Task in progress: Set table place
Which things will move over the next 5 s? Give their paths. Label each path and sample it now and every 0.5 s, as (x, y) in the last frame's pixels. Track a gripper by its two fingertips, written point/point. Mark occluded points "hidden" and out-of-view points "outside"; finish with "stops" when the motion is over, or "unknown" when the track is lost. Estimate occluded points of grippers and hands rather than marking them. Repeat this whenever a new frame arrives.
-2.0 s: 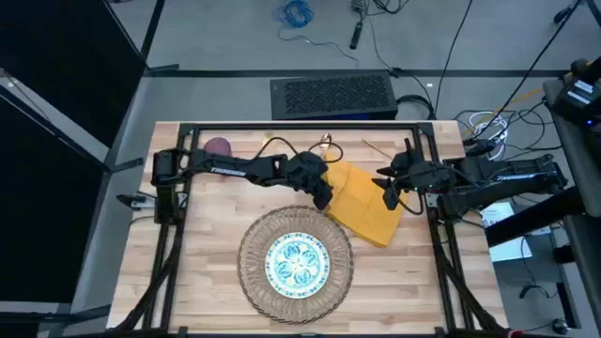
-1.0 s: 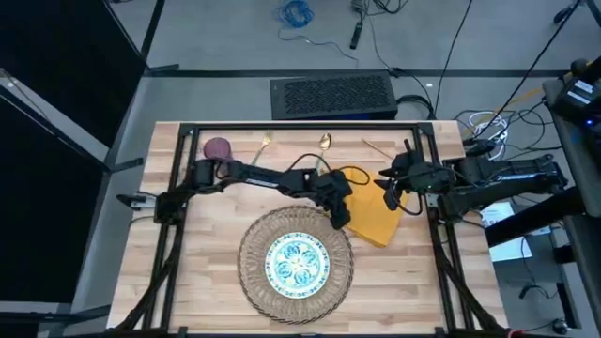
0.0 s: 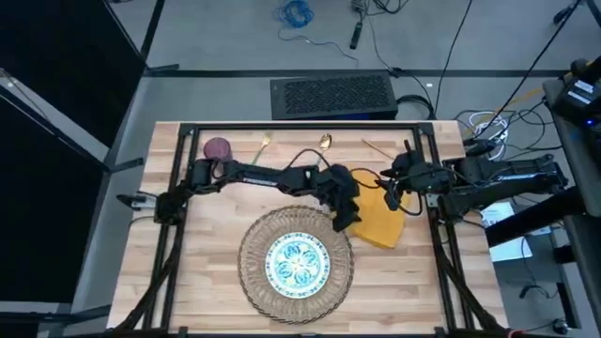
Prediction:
left gripper: (357, 202)/(361, 220) (341, 174)/(345, 188) (322, 178)/(326, 194) (326, 175)/(331, 190) (325, 175)/(330, 186) (328, 177)/(331, 184) (337, 181)/(338, 184) (350, 177)/(352, 180) (355, 176)/(357, 179) (372, 185)/(373, 187) (377, 187)/(379, 190)

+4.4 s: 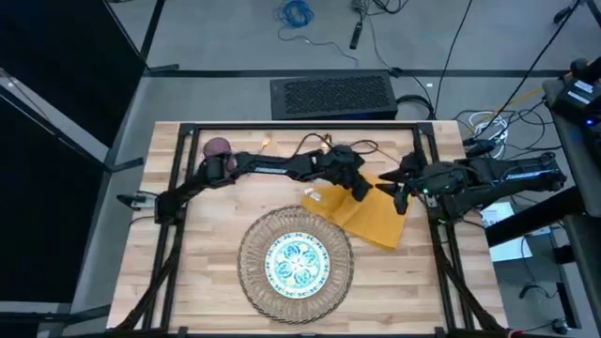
left gripper: (371, 184)/(372, 187) (376, 187)/(378, 190) (382, 189)/(383, 193) (384, 186)/(388, 195) (368, 178)/(370, 199) (338, 164)/(337, 181) (309, 152)/(309, 165) (290, 149)/(297, 159) stops
right gripper: (378, 177)/(375, 186) (380, 176)/(376, 185) (381, 175)/(377, 184) (382, 175)/(377, 183) (382, 175)/(377, 183) (385, 183)/(380, 195) (376, 191)/(373, 207) (360, 194)/(357, 213) (356, 194)/(354, 211) (356, 196)/(354, 209) (358, 201)/(357, 208)

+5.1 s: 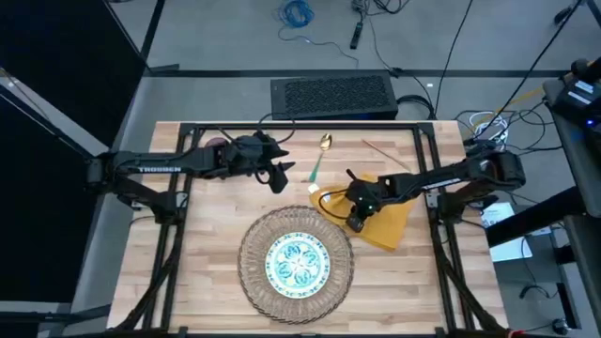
right gripper: (359, 202)/(358, 208) (360, 201)/(359, 207) (361, 201)/(360, 206) (363, 200)/(362, 205) (364, 201)/(363, 206) (361, 201)/(360, 205) (354, 197)/(353, 202) (347, 194)/(346, 198) (338, 183)/(337, 193) (330, 180)/(329, 191) (328, 186)/(327, 192)

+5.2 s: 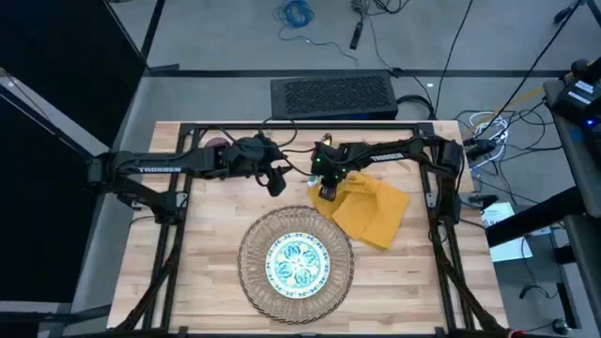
right gripper: (329, 189)/(328, 192) (335, 192)/(334, 195) (345, 201)/(344, 204) (361, 217)/(360, 220) (366, 219)/(362, 222) (371, 215)/(362, 218) (361, 206)/(352, 207) (367, 203)/(359, 204) (374, 201)/(367, 201) stops

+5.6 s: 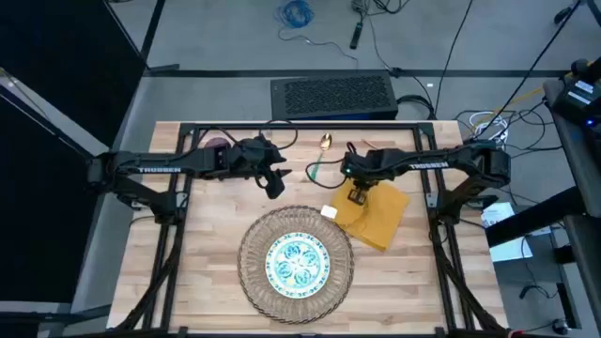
left gripper: (287, 160)/(292, 171) (287, 160)/(292, 171) (287, 160)/(292, 171) (287, 160)/(292, 171) (292, 164)/(296, 175) (300, 179)/(304, 191) (303, 186)/(306, 199) stops
right gripper: (361, 192)/(358, 191) (368, 187)/(364, 185) (371, 188)/(367, 185) (374, 188)/(369, 186) (380, 189)/(373, 185) (390, 206)/(383, 209) (393, 223)/(390, 235) (392, 230)/(392, 244) (390, 235)/(392, 246) (388, 239)/(389, 244) (381, 235)/(382, 238)

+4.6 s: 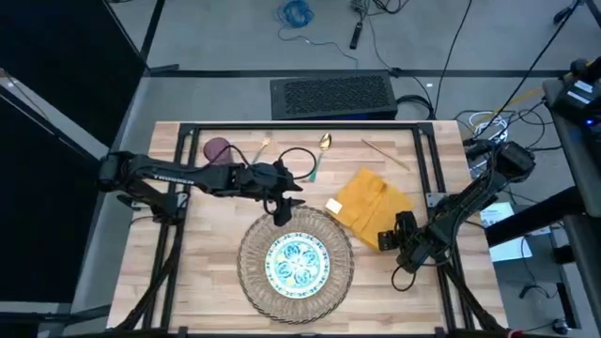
yellow cloth napkin: (371, 207) (366, 202) (361, 195) (354, 185) (347, 176) stops
left gripper: (303, 190)/(306, 202) (303, 190)/(306, 202) (303, 190)/(306, 202) (303, 189)/(306, 201) (303, 189)/(306, 201) (309, 187)/(312, 199) (315, 184)/(318, 197) (324, 184)/(326, 196) (329, 181)/(332, 192) (325, 164)/(328, 172) (326, 164)/(328, 174)
right gripper: (388, 240)/(389, 243) (379, 234)/(380, 237) (371, 225)/(372, 228) (360, 203)/(361, 206) (349, 182)/(350, 184) (343, 179)/(345, 181) (338, 177)/(340, 179) (347, 170)/(348, 172) (357, 162)/(360, 164) (369, 150)/(375, 158) (376, 154)/(383, 164)

